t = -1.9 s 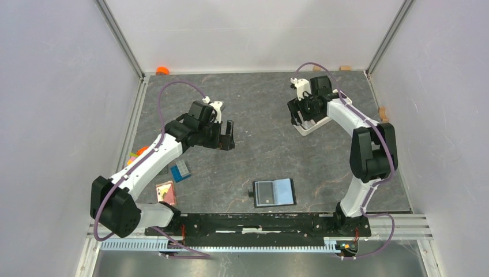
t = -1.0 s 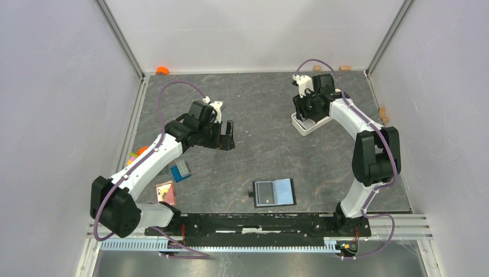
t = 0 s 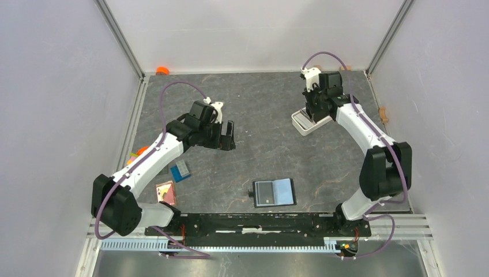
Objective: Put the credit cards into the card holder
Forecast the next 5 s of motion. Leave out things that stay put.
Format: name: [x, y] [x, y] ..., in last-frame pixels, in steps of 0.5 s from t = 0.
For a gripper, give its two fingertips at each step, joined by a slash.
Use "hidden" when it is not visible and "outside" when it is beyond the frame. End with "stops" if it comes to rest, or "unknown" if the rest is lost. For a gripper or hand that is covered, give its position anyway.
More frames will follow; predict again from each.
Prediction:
black credit card: [309, 112] [302, 104] [282, 127] [257, 166] [256, 164] [256, 161] [265, 169] [277, 181] [282, 191] stops
robot's left gripper: [215, 144]/[234, 147] [218, 145]/[236, 148] [237, 148]/[248, 158] [248, 162]/[255, 170] [255, 170]/[255, 170] [257, 164]/[257, 164] [258, 165]/[258, 165] [245, 168]/[257, 172] [242, 189]/[256, 191] [242, 191]/[252, 192] [242, 193]/[251, 194]
robot's right gripper: [310, 106]/[310, 106] [314, 96]/[314, 96] [271, 135]/[271, 135] [260, 157]/[260, 157] [260, 161]/[262, 148] [262, 158]/[262, 152] [260, 155]/[260, 154] [271, 160]/[271, 160] [282, 188]/[282, 188] stops

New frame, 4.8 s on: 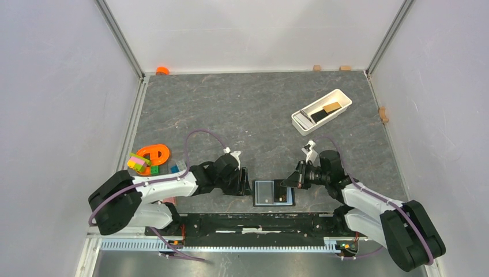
black credit card: [280, 191] [280, 191] [280, 191] [279, 191] [277, 194] [277, 194] [277, 194] [274, 194] stops
robot's right gripper: [281, 184]/[281, 184] [281, 186]/[281, 186] [281, 183]/[281, 183] [281, 185]/[281, 185] [278, 187]/[278, 187] [280, 186]/[280, 186] [279, 187]/[279, 187] [276, 187]/[276, 187] [271, 185]/[272, 185] [274, 178]/[282, 177] [273, 185]/[280, 184]

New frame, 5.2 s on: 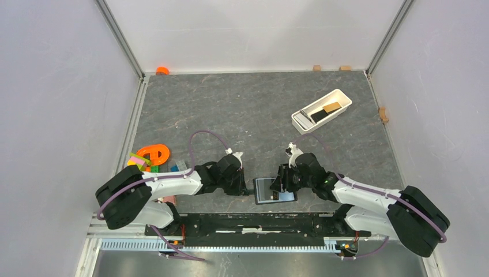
black credit card: [272, 191] [266, 191] [263, 192] stops
robot's left gripper: [248, 194]/[248, 194] [248, 194]/[248, 194] [248, 193]/[248, 193] [248, 193]/[248, 193] [236, 189]/[248, 190] [225, 151]/[244, 154] [216, 145]/[234, 149] [216, 147]/[234, 151] stops
robot's right gripper: [270, 188]/[277, 186] [264, 189]/[271, 187] [261, 189]/[267, 188] [259, 187]/[266, 187] [265, 159]/[284, 154] [290, 121]/[310, 113] [296, 121]/[312, 113] [293, 122]/[305, 115] [294, 119]/[304, 113] [296, 117]/[303, 113] [299, 113]/[303, 111]

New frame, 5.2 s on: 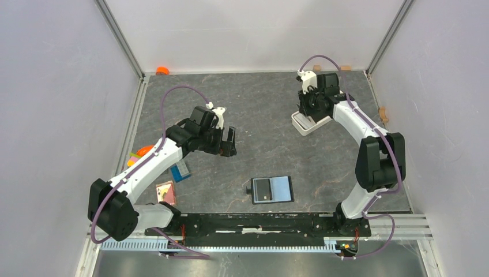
black credit card: [306, 116] [304, 108] [275, 151] [263, 180] [260, 181] [262, 185] [264, 190] stops
robot's left gripper: [217, 149]/[235, 153] [219, 150]/[237, 154] [241, 158]/[253, 168] [253, 182]/[260, 191] [260, 188]/[260, 188] [264, 198]/[264, 198] [266, 197]/[266, 197] [268, 198]/[268, 198] stops
robot's right gripper: [301, 111]/[302, 110] [309, 96]/[309, 96] [276, 145]/[276, 145] [262, 173]/[262, 173] [262, 175]/[265, 169] [287, 187]/[292, 185] [287, 185]/[290, 184] [286, 188]/[289, 187] stops

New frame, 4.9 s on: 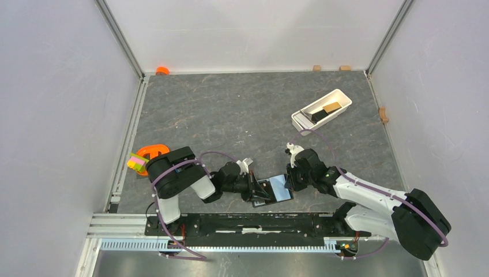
robot's left gripper: [270, 197]/[270, 197] [269, 195]/[269, 195] [271, 197]/[271, 197] [271, 197]/[271, 197] [272, 197]/[272, 197] [272, 196]/[272, 196] [271, 194]/[271, 194] [275, 195]/[275, 195] [272, 191]/[278, 189] [263, 191]/[272, 189] [267, 192]/[275, 191]
robot's right gripper: [286, 185]/[286, 185] [286, 185]/[286, 185] [286, 185]/[286, 185] [286, 185]/[286, 185] [286, 186]/[286, 186] [286, 185]/[286, 185] [286, 185]/[286, 185] [286, 185]/[286, 185] [287, 185]/[287, 185] [288, 185]/[289, 185] [289, 187]/[296, 184]

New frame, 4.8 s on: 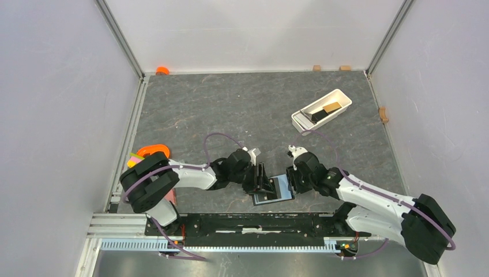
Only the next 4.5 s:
black credit card: [274, 188] [277, 187] [279, 186] stops
robot's left gripper: [265, 193]/[274, 191] [271, 192]/[279, 191] [274, 191]/[282, 190] [279, 190]/[287, 189] [286, 185]/[294, 184] [272, 176]/[282, 176] [248, 189]/[261, 189] [251, 189]/[258, 189] stops

